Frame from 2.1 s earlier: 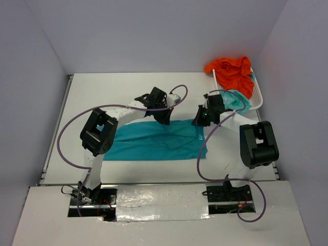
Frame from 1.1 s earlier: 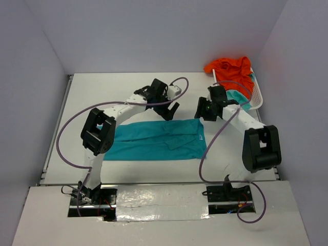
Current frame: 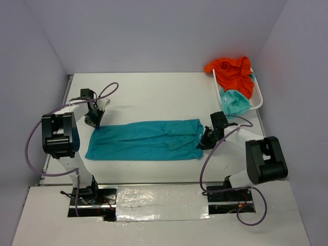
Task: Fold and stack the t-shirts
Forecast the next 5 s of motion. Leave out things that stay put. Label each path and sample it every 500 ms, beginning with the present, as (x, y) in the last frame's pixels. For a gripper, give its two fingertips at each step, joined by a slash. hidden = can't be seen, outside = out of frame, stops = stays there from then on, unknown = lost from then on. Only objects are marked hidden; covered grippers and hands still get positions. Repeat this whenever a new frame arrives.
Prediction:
teal t-shirt: (150, 141) (142, 126) (144, 119) (145, 115) (144, 115) (144, 116) (144, 116) (144, 117) (145, 118) (148, 119) (156, 121)
robot's left gripper: (97, 128)/(98, 128) (94, 134)/(94, 134) (101, 135)/(101, 135) (105, 138)/(107, 139) (91, 133)/(99, 135) (83, 129)/(91, 130) (84, 123)/(92, 124) (85, 123)/(93, 124) (87, 124)/(95, 126) (88, 124)/(96, 126) (128, 117)/(131, 123)
robot's right gripper: (197, 148)/(197, 148) (191, 112)/(191, 112) (183, 93)/(183, 93) (185, 80)/(196, 86) (153, 104)/(166, 109) (122, 153)/(131, 157) (118, 152)/(125, 157) (123, 155)/(131, 160) (126, 159)/(134, 164) (127, 162)/(127, 162) (162, 166)/(162, 166)

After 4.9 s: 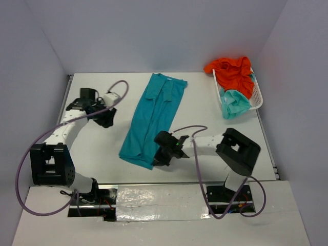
teal t-shirt: (154, 120) (159, 123) (160, 124) (160, 124) (160, 126) (159, 127) (159, 127) (159, 127) (160, 129) stops
robot's left gripper: (108, 120)/(114, 124) (139, 138)/(135, 145) (144, 157)/(134, 166) (142, 166)/(142, 166) (143, 168)/(143, 169) (141, 165)/(139, 168) (146, 165)/(144, 171) (142, 170)/(142, 171) (139, 170)/(139, 170) (138, 175)/(138, 175) (136, 175)/(136, 175)
robot's right gripper: (153, 164)/(153, 164) (170, 168)/(170, 168) (170, 168)/(170, 168) (171, 168)/(171, 168) (175, 167)/(175, 167) (175, 161)/(180, 160) (157, 161)/(163, 161) (154, 162)/(159, 162) (160, 170)/(161, 170) (157, 154)/(158, 154) (153, 144)/(153, 144)

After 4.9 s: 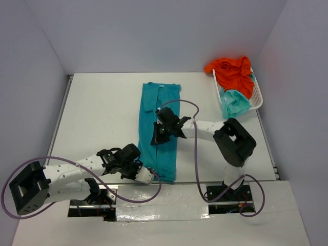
teal t-shirt: (159, 131) (158, 131) (158, 131) (158, 131) (158, 131) (157, 133) (157, 134) (157, 134) (157, 134) (157, 132) (157, 124)
robot's left gripper: (137, 176)/(137, 176) (134, 175)/(134, 175) (133, 174)/(130, 181) (142, 167)/(138, 177) (139, 171)/(139, 171) (137, 175)/(137, 175) (138, 171)/(132, 185) (134, 167)/(126, 178) (140, 169)/(132, 177) (140, 178)/(138, 179) (141, 171)/(141, 171)
robot's right gripper: (152, 144)/(152, 144) (154, 141)/(154, 141) (156, 139)/(156, 139) (153, 134)/(157, 134) (150, 153)/(154, 153) (148, 154)/(154, 154) (149, 152)/(156, 151) (170, 165)/(179, 166) (172, 173)/(179, 174) (170, 179)/(171, 180) (170, 166)/(170, 166)

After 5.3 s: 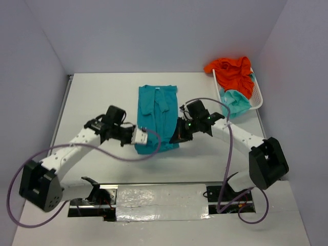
teal t-shirt: (157, 119) (160, 115) (161, 112) (161, 110) (161, 110) (161, 110) (161, 109) (161, 108) (161, 107) (161, 108) (163, 116)
robot's left gripper: (141, 142)/(141, 142) (145, 119)/(145, 119) (145, 110)/(145, 110) (140, 101)/(144, 106) (135, 89)/(139, 94) (136, 95)/(140, 99) (135, 94)/(139, 98) (142, 105)/(144, 112) (158, 128)/(152, 140) (158, 131)/(152, 141) (155, 134)/(155, 134)
robot's right gripper: (170, 142)/(170, 142) (174, 122)/(174, 122) (173, 112)/(173, 112) (174, 97)/(179, 100) (173, 113)/(173, 113) (164, 122)/(164, 122) (164, 114)/(164, 114) (162, 94)/(162, 94) (180, 105)/(188, 109) (181, 120)/(188, 124) (181, 132)/(181, 132)

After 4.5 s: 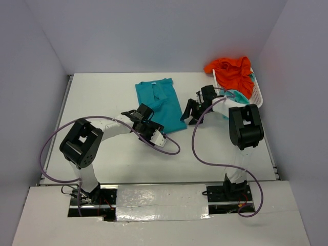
teal t-shirt: (161, 107) (162, 115) (164, 124) (162, 134) (162, 128) (160, 123) (159, 122) (156, 120) (146, 115) stops
robot's left gripper: (158, 131)/(152, 141) (155, 135)/(155, 135) (147, 136)/(147, 136) (147, 128)/(147, 128) (150, 110)/(150, 110) (146, 108)/(146, 108) (133, 92)/(142, 98) (148, 113)/(149, 113) (134, 102)/(141, 104) (119, 84)/(127, 85) (126, 98)/(131, 99)
robot's right gripper: (181, 120)/(189, 124) (181, 132)/(181, 132) (183, 142)/(183, 142) (183, 147)/(183, 147) (185, 120)/(185, 120) (178, 105)/(182, 108) (174, 104)/(174, 104) (168, 109)/(168, 109) (175, 111)/(175, 111) (177, 114)/(177, 114) (168, 109)/(172, 111)

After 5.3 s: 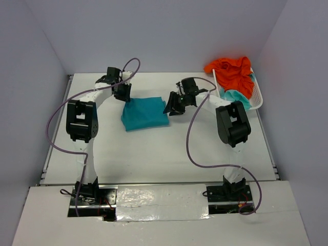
teal t-shirt: (145, 113) (145, 113) (145, 113) (145, 113) (144, 112) (119, 99) (96, 88) (91, 85) stops
light turquoise t-shirt: (235, 103) (235, 103) (235, 103) (235, 103) (235, 103) (235, 103) (235, 103) (235, 103) (235, 103) (235, 103) (235, 96)
robot's left gripper: (128, 100)/(130, 101) (127, 99)/(127, 99) (120, 91)/(131, 94) (121, 109)/(133, 110) (132, 116)/(132, 116) (102, 97)/(102, 97) (75, 88)/(75, 88) (64, 77)/(74, 80) (57, 76)/(70, 80) (97, 75)/(109, 81) (95, 85)/(107, 89)
robot's right gripper: (163, 113)/(169, 115) (164, 124)/(164, 124) (162, 123)/(166, 125) (165, 116)/(173, 119) (175, 110)/(183, 113) (180, 105)/(189, 108) (180, 103)/(189, 105) (181, 98)/(190, 101) (199, 78)/(209, 82) (230, 85)/(243, 93) (233, 100)/(233, 100)

